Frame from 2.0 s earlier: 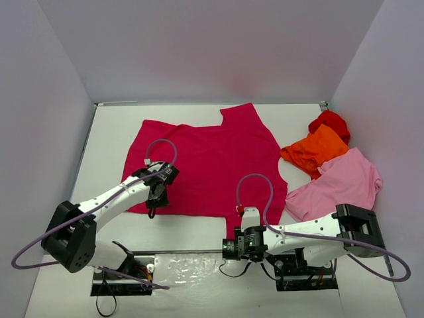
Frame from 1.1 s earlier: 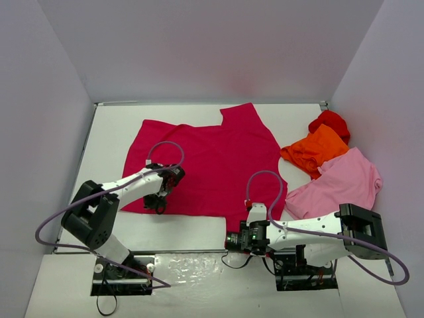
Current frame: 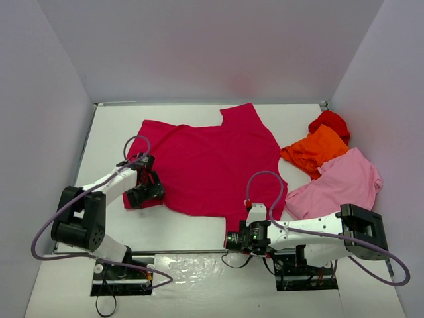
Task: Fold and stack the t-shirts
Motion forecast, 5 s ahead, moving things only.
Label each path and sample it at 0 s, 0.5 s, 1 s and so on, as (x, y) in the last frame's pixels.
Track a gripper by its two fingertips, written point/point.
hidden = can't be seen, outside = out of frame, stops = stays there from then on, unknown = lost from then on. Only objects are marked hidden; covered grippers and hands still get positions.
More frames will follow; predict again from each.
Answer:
crimson t-shirt: (213, 172) (213, 172) (213, 172) (213, 173) (212, 174) (212, 174) (210, 176) (209, 173) (206, 168) (204, 164) (201, 161)
left gripper: (134, 206)/(163, 197) (131, 203)/(160, 193) (131, 201)/(160, 192) (140, 204)/(161, 198) (150, 201)/(156, 201) (151, 202)/(156, 202) (150, 205)/(155, 205) (149, 193)/(153, 193) (148, 184)/(153, 184) stops
right gripper: (242, 222)/(242, 249) (242, 222)/(242, 249) (242, 222)/(242, 249) (242, 223)/(242, 249) (242, 223)/(242, 249) (242, 225)/(242, 250) (237, 228)/(238, 245) (236, 221)/(236, 229) (235, 199)/(236, 204) (233, 176)/(235, 180) (230, 154)/(231, 158)

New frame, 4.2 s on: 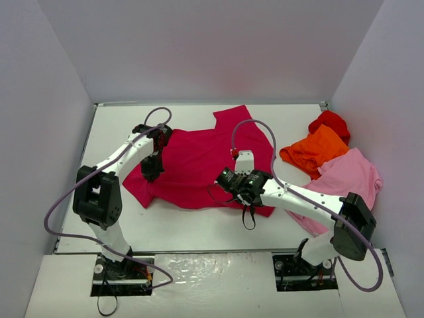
crimson t-shirt: (205, 166) (203, 163) (201, 159) stops
left gripper: (148, 181)/(153, 181) (148, 182)/(152, 182) (147, 183)/(152, 183) (147, 186)/(152, 186) (147, 187)/(152, 187) stops
right gripper: (235, 189)/(237, 194) (232, 167)/(233, 171) (230, 147)/(232, 151) (228, 153)/(231, 157) (225, 162)/(228, 166) (221, 168)/(224, 172) (208, 141)/(211, 145) (221, 160)/(224, 164) (223, 166)/(226, 170) (229, 161)/(232, 165) (235, 155)/(238, 159)

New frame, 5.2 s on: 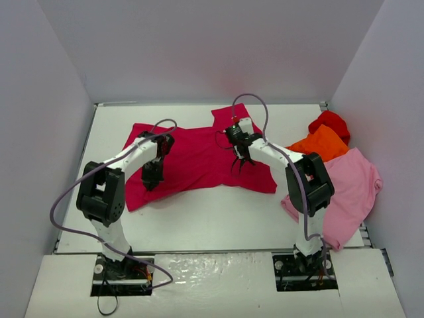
crimson t-shirt: (199, 159) (203, 152) (202, 149) (199, 146) (203, 151) (213, 166) (218, 172) stops
left gripper: (147, 189)/(152, 189) (159, 160)/(164, 160) (161, 153)/(165, 154) (141, 147)/(159, 148) (130, 154)/(150, 153) (120, 164)/(142, 161) (116, 177)/(140, 173) (115, 189)/(139, 183) (112, 193)/(138, 187) (113, 195)/(139, 189) (114, 196)/(139, 190)
right gripper: (237, 153)/(240, 157) (238, 174)/(240, 178) (236, 175)/(239, 179) (224, 169)/(227, 173) (225, 178)/(228, 182) (235, 197)/(237, 201) (202, 195)/(213, 180) (164, 187)/(183, 155) (163, 195)/(177, 164) (167, 200)/(178, 172) (168, 204)/(178, 178)

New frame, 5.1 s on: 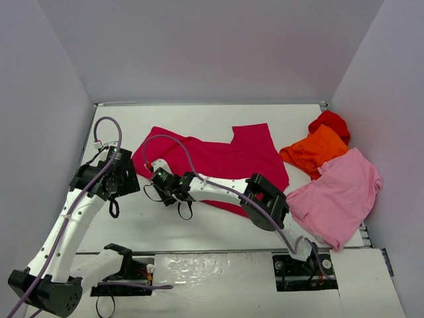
left gripper: (114, 196)/(139, 190) (115, 197)/(140, 191) (116, 196)/(141, 190) (118, 196)/(143, 190) (119, 197)/(144, 191) (122, 196)/(146, 191) (129, 181)/(150, 177) (138, 171)/(154, 168) (150, 172)/(160, 171) (153, 190)/(158, 189) (140, 187)/(152, 186)
right gripper: (167, 205)/(178, 178) (161, 199)/(173, 168) (163, 187)/(176, 158) (165, 181)/(175, 160) (162, 173)/(170, 161) (167, 144)/(171, 143) (194, 155)/(200, 155) (214, 162)/(220, 165) (220, 166)/(226, 169) (226, 173)/(231, 176) (230, 191)/(238, 191)

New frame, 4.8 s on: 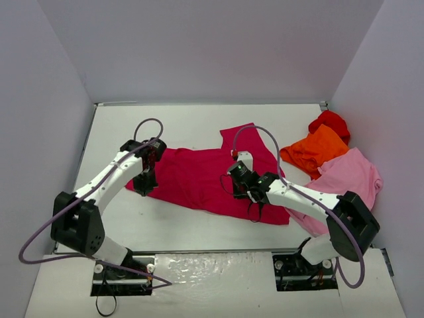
crimson t-shirt: (217, 180) (217, 178) (217, 180) (215, 185) (211, 193) (209, 196) stops
left gripper: (142, 195)/(147, 194) (137, 171)/(162, 170) (155, 181)/(161, 181) (157, 196)/(162, 195) (151, 212)/(156, 211) (148, 215)/(153, 214) (150, 215)/(155, 214) (153, 217)/(157, 216) stops
right gripper: (235, 196)/(243, 195) (219, 182)/(227, 182) (219, 180)/(226, 180) (229, 178)/(238, 177) (235, 197)/(237, 181) (232, 219)/(230, 195) (234, 220)/(231, 197) (233, 215)/(230, 191) (219, 211)/(215, 188) (217, 211)/(212, 190) (222, 209)/(219, 199)

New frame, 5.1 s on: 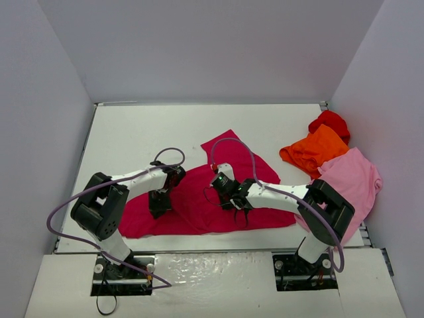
crimson t-shirt: (209, 196) (208, 193) (204, 190) (202, 188) (202, 187) (205, 186) (211, 181) (216, 177) stops
left gripper: (154, 218)/(158, 217) (154, 218)/(158, 217) (154, 217)/(158, 217) (153, 213)/(158, 213) (162, 209)/(167, 209) (186, 210)/(191, 210) (174, 209)/(179, 209) (148, 206)/(161, 205) (157, 197)/(175, 195) (144, 198)/(158, 196) (140, 199)/(146, 198)
right gripper: (223, 208)/(221, 201) (229, 189)/(227, 184) (226, 175)/(224, 170) (231, 167)/(229, 162) (244, 169)/(242, 165) (258, 178)/(257, 174) (272, 165)/(271, 160) (272, 153)/(271, 148) (228, 172)/(228, 152) (190, 186)/(188, 162) (164, 189)/(163, 164)

